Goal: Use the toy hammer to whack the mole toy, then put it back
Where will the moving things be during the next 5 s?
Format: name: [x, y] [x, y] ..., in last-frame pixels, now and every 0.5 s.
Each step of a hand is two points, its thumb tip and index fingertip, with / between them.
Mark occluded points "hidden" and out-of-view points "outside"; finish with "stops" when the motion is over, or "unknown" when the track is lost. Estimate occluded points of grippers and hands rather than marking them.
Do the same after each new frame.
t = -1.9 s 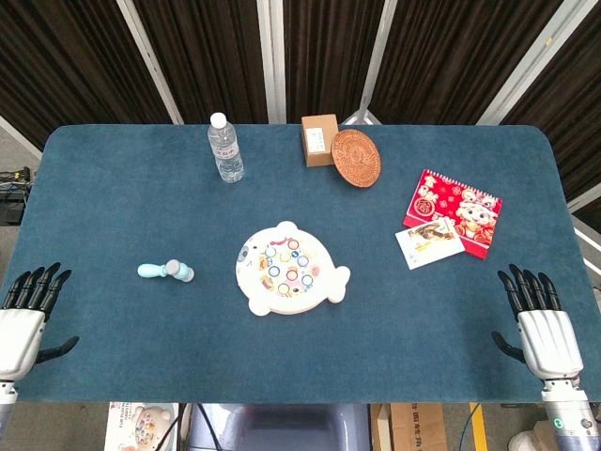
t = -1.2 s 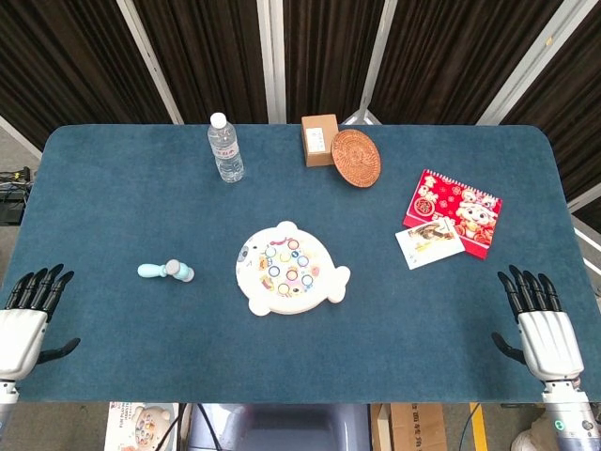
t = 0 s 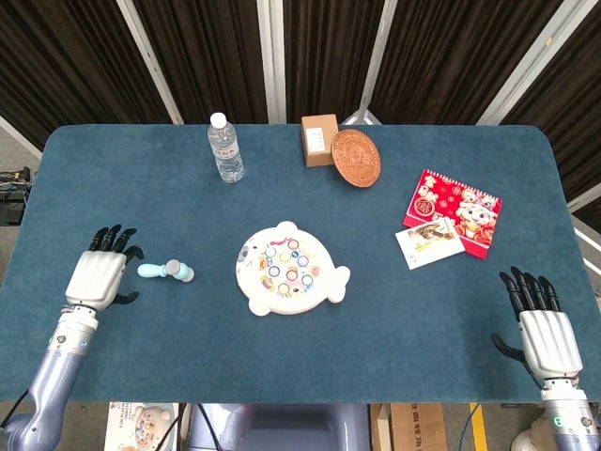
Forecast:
light blue toy hammer: [166, 271] [166, 271] [166, 271] [166, 271] [166, 271] [166, 270] [166, 269] [169, 261] [178, 250] [195, 237] [228, 233]
left robot hand: [137, 294]/[142, 257] [149, 280]/[153, 256] [159, 279]/[162, 259] [166, 279]/[168, 260] [168, 278]/[170, 260] [171, 276]/[172, 259] [172, 276]/[174, 256] [174, 269]/[174, 252] [183, 259]/[183, 243] [202, 245]/[202, 228] [233, 241]/[235, 224]

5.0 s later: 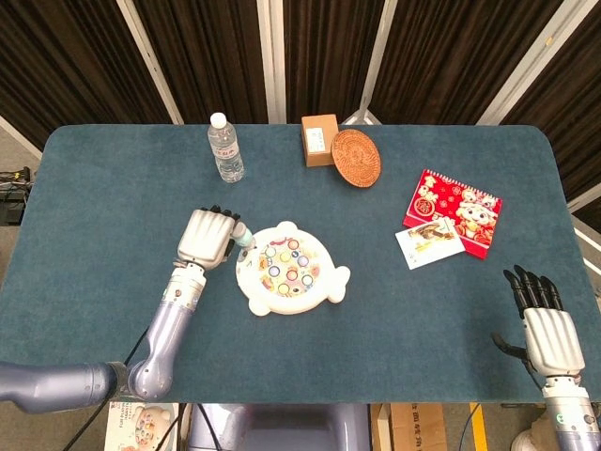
light blue toy hammer: [228, 233] [248, 232] [257, 235] [257, 238] [260, 236] [264, 237] [273, 241] [272, 244] [266, 239] [226, 234] [188, 251]
left robot hand: [233, 241]/[235, 224] [251, 242]/[255, 223] [260, 245]/[264, 226] [261, 247]/[266, 229] [265, 246]/[269, 227] [269, 246]/[273, 226] [279, 251]/[283, 233] [278, 254]/[283, 235] [272, 248]/[276, 229] [231, 244]/[233, 225] [193, 261]/[194, 242]

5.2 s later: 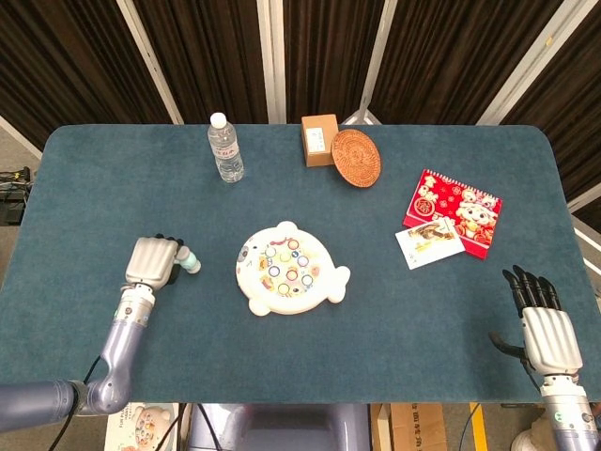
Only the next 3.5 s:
light blue toy hammer: [173, 257] [176, 264] stops
left robot hand: [177, 268]/[178, 249] [180, 273]/[181, 256] [179, 278]/[180, 261] [176, 283]/[179, 266] [177, 280]/[180, 260] [179, 276]/[180, 256] [171, 281]/[173, 244] [131, 308]/[131, 250]

